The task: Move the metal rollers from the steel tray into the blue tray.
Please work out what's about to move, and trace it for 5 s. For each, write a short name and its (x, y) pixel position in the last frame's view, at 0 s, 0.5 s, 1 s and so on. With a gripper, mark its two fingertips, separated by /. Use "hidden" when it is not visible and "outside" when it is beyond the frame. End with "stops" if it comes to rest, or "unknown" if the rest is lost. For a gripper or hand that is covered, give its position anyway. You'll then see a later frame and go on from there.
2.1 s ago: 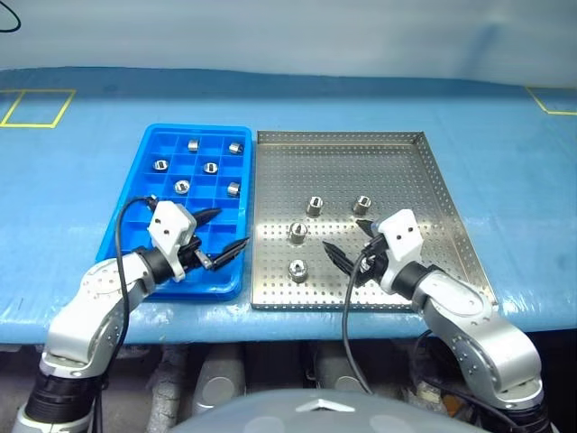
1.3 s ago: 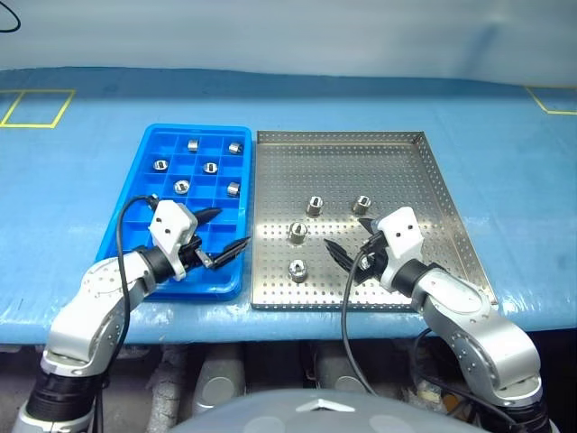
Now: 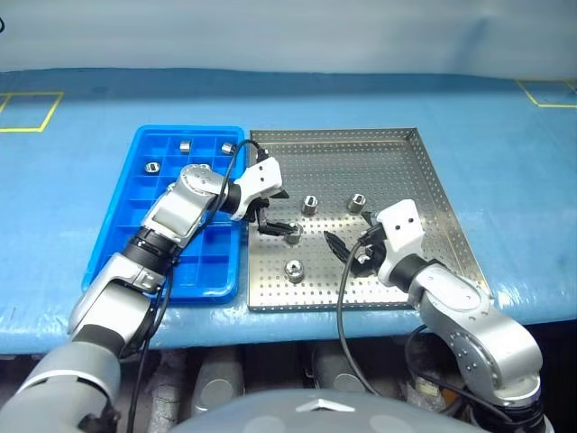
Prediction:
metal roller: (293, 234) (294, 233) (293, 233) (292, 210) (260, 191) (181, 188) (164, 196) (151, 191) hidden hidden hidden
metal roller: (309, 206) (310, 206) (309, 206) (309, 206) (312, 206) stops
metal roller: (356, 203) (357, 203) (356, 203) (356, 203) (356, 203) hidden (369, 207) (368, 207) stops
blue compartment tray: (175, 210) (175, 210) (175, 210) (175, 210) (178, 209) (188, 205) (190, 204) (185, 204) (181, 204) stops
left gripper: (289, 197)/(297, 230) (291, 209)/(296, 243) (296, 219)/(300, 252) (293, 198)/(299, 222) (257, 182)/(268, 197) (172, 183)/(193, 188) (154, 193)/(176, 196) (141, 188)/(164, 190) (132, 184)/(158, 185) (130, 187)/(163, 189) (128, 191)/(167, 193)
right gripper: (324, 231)/(361, 212) (323, 229)/(361, 210) (323, 227)/(361, 208) (322, 227)/(360, 209) (314, 230)/(350, 209) (296, 233)/(329, 210) (290, 236)/(322, 213) stops

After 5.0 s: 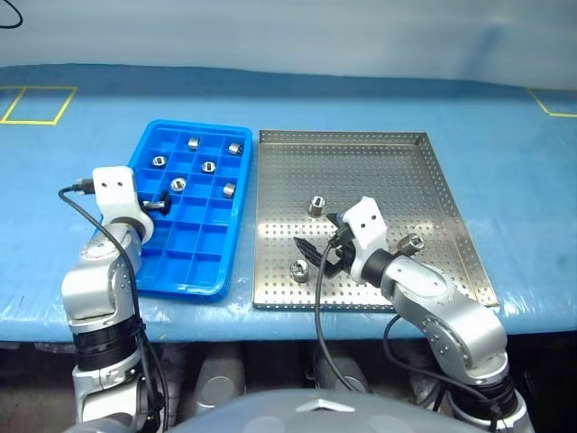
metal roller: hidden hidden (137, 210) (130, 215) (127, 216) hidden hidden (140, 208) (140, 208) hidden (127, 216)
metal roller: (316, 207) (317, 207) (314, 206) (308, 204) (292, 188) (227, 150) (208, 180) (192, 205) (190, 209) (189, 214) hidden
metal roller: (363, 206) hidden (361, 205) (355, 203) (353, 201) (355, 202) (360, 204) (363, 205) (362, 205) (358, 203) (351, 201)
blue compartment tray: (178, 206) (179, 205) (175, 207) (168, 211) (164, 212) (167, 211) (173, 208) (177, 206) (177, 206) (172, 209) (164, 212)
left gripper: (128, 191)/(167, 193) (220, 171)/(252, 188) (290, 176)/(309, 204) (314, 187)/(323, 212) (294, 178)/(304, 192) (225, 138)/(243, 152) (204, 170)/(223, 180) (186, 196)/(206, 203) (201, 162)/(228, 176) (254, 153)/(278, 184) (296, 230)/(297, 270)
right gripper: (294, 237)/(325, 215) (301, 237)/(334, 215) (308, 238)/(342, 216) (312, 238)/(348, 218) (313, 237)/(348, 217) (304, 236)/(339, 216) (297, 237)/(331, 216) (293, 238)/(326, 216) (298, 238)/(332, 216) (315, 245)/(350, 224) (335, 253)/(372, 235)

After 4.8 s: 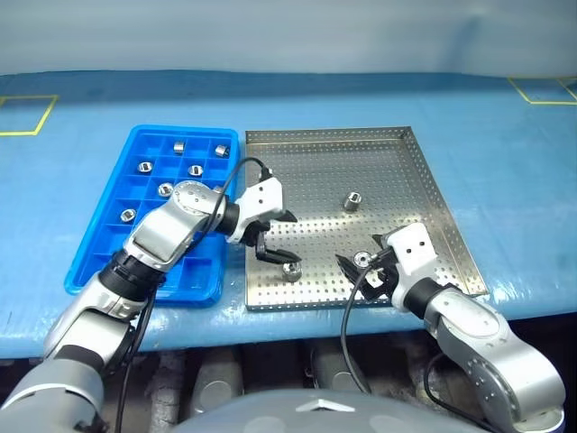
metal roller: (128, 216) (125, 217) hidden hidden hidden (163, 198) (161, 199) hidden hidden (127, 216) (131, 214)
metal roller: hidden (180, 217) (181, 218) (181, 218) (198, 213) (214, 207) (212, 207) (208, 208) (195, 213) (183, 217) (185, 217)
metal roller: (292, 271) (289, 270) (272, 238) (243, 184) (185, 196) (153, 215) (166, 221) hidden hidden (142, 243) (145, 242)
metal roller: (362, 262) (360, 261) (360, 261) (360, 261) hidden hidden hidden hidden hidden (362, 261) (339, 244)
metal roller: hidden (398, 235) hidden hidden hidden (430, 255) (427, 254) (426, 253) hidden hidden hidden
metal roller: (352, 201) (350, 200) (349, 200) (350, 200) (366, 206) (383, 213) (381, 212) (376, 210) (365, 206) (353, 202) hidden
blue compartment tray: (165, 212) (162, 213) (161, 213) (161, 213) (180, 206) (198, 199) (197, 200) (192, 201) (179, 206) (167, 211) (168, 210)
left gripper: (298, 220)/(302, 260) (295, 246)/(290, 285) (274, 223)/(277, 249) (240, 175)/(255, 190) (178, 191)/(200, 198) (143, 210)/(169, 213) (154, 211)/(182, 214) (174, 189)/(210, 194) (227, 196)/(255, 208) (280, 203)/(300, 223) (271, 212)/(291, 234)
right gripper: (335, 254)/(371, 235) (334, 252)/(372, 234) (330, 249)/(368, 231) (325, 248)/(361, 229) (303, 247)/(334, 224) (285, 246)/(313, 220) (289, 246)/(318, 221) (296, 245)/(326, 222) (318, 253)/(347, 234) (341, 262)/(367, 246) (323, 246)/(348, 231)

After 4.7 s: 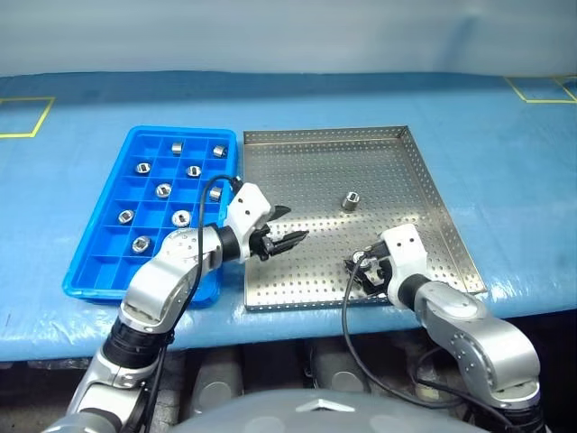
metal roller: (126, 216) (135, 212) (143, 207) (152, 203) (165, 196) (169, 194) (167, 196) (165, 197) (147, 206) (121, 220) (114, 224)
metal roller: (181, 218) (188, 216) (195, 213) (203, 210) (215, 206) (218, 205) (216, 207) (215, 207) hidden (176, 221) (170, 224)
metal roller: (141, 244) (148, 241) (156, 237) (165, 233) (176, 228) (180, 226) (178, 228) (176, 228) (160, 237) (137, 252) (133, 255)
metal roller: (362, 262) (324, 232) (286, 203) (251, 185) (228, 214) (223, 227) (228, 232) (230, 235) (221, 236) hidden hidden
metal roller: hidden hidden hidden hidden (438, 263) (437, 263) (435, 262) (433, 260) hidden (398, 235) (393, 232)
metal roller: (351, 201) hidden hidden hidden (391, 216) (390, 216) (389, 216) (387, 215) (369, 208) (348, 201) (343, 199)
blue compartment tray: (163, 212) (171, 209) (179, 206) (188, 202) (201, 199) (205, 198) (203, 198) (201, 198) (184, 204) (159, 215) (152, 217)
left gripper: (291, 209)/(309, 232) (258, 214)/(279, 236) (224, 219)/(248, 240) (194, 226)/(221, 246) (178, 239)/(207, 257) (186, 238)/(214, 258) (201, 234)/(227, 255) (213, 226)/(239, 248) (256, 208)/(277, 231) (311, 216)/(325, 244) (320, 231)/(332, 259)
right gripper: (344, 262)/(371, 248) (309, 235)/(332, 220) (273, 209)/(294, 192) (240, 194)/(258, 175) (218, 223)/(234, 205) (214, 237)/(229, 218) (219, 241)/(235, 223) (226, 233)/(252, 202) (334, 202)/(362, 189) (388, 232)/(422, 222) (386, 232)/(417, 221)

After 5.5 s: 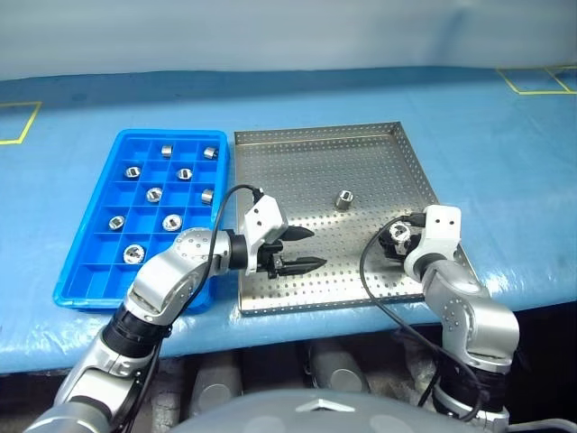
metal roller: (116, 223) (121, 220) (124, 218) (150, 204) (170, 194) (180, 191) (176, 193) (172, 195) (171, 196) (170, 197) (166, 198)
metal roller: (172, 223) (176, 221) (179, 220) (213, 207) hidden hidden (225, 205) hidden (220, 206) hidden (215, 207)
metal roller: (133, 254) (137, 252) hidden (163, 236) (181, 227) (188, 223) (184, 225) (182, 226) (181, 226) stops
metal roller: hidden hidden hidden (223, 237) hidden hidden hidden hidden (238, 233) hidden (234, 234)
metal roller: (399, 235) (397, 230) (331, 176) (257, 186) (216, 205) (199, 226) (199, 252) (192, 244) (193, 256) (197, 259) (195, 261)
metal roller: (343, 199) (347, 200) hidden (385, 214) (392, 218) (401, 222) (396, 221) (394, 219) (393, 218) (392, 218) (389, 216)
blue compartment tray: (154, 216) (158, 215) (160, 213) (187, 203) (207, 197) (216, 195) (211, 197) (208, 197) (207, 198) (206, 198) (202, 198)
left gripper: (315, 234)/(327, 262) (313, 235)/(326, 262) (273, 216)/(288, 241) (205, 235)/(229, 255) (173, 253)/(203, 270) (168, 258)/(198, 275) (188, 246)/(216, 267) (193, 242)/(221, 262) (194, 241)/(221, 262) (203, 233)/(229, 253) (220, 213)/(243, 235)
right gripper: (381, 234)/(412, 228) (381, 229)/(408, 221) (311, 178)/(343, 167) (242, 194)/(266, 177) (203, 214)/(224, 195) (186, 236)/(206, 216) (187, 262)/(207, 242) (182, 254)/(199, 233) (181, 263)/(197, 240) (198, 243)/(214, 217) (232, 201)/(253, 177)

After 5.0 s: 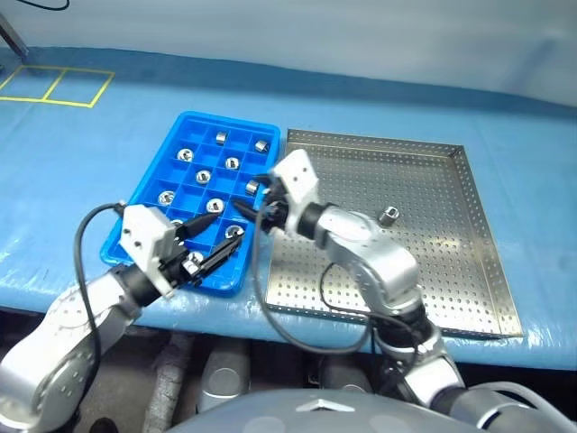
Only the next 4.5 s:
metal roller: (166, 198) (134, 214) (114, 228) (93, 242) (91, 243) (91, 243) (96, 239) hidden (166, 198) (165, 199)
metal roller: (215, 207) hidden hidden (151, 235) (150, 236) (150, 236) (161, 229) (194, 214) (211, 208) (214, 206)
metal roller: (177, 227) hidden hidden (113, 272) (112, 273) (112, 272) (123, 264) (156, 241) (172, 231) (176, 229)
metal roller: (234, 234) (210, 243) (194, 250) (179, 257) (178, 258) (177, 258) hidden (217, 240) (231, 235) (234, 234)
metal roller: (195, 261) (172, 277) hidden (142, 300) (141, 301) (141, 301) (150, 294) (178, 273) (192, 264) (194, 262)
metal roller: (389, 216) (360, 204) (340, 200) (321, 196) (314, 194) (304, 187) (266, 164) (175, 186) (123, 233) (122, 233)
blue compartment tray: (202, 198) (171, 208) (150, 220) (129, 232) (128, 232) (128, 232) (141, 225) (179, 206) (197, 201) (201, 199)
left gripper: (220, 213)/(243, 235) (266, 178)/(287, 196) (307, 177)/(323, 197) (334, 180)/(345, 200) (321, 182)/(330, 199) (305, 176)/(315, 191) (263, 153)/(282, 167) (171, 176)/(194, 190) (119, 223)/(143, 231) (113, 225)/(140, 232)
right gripper: (232, 201)/(253, 177) (318, 208)/(352, 196) (337, 226)/(372, 217) (344, 239)/(382, 233) (341, 234)/(378, 228) (333, 231)/(369, 224) (304, 236)/(336, 221) (270, 236)/(297, 214) (252, 249)/(272, 223) (246, 253)/(266, 226)

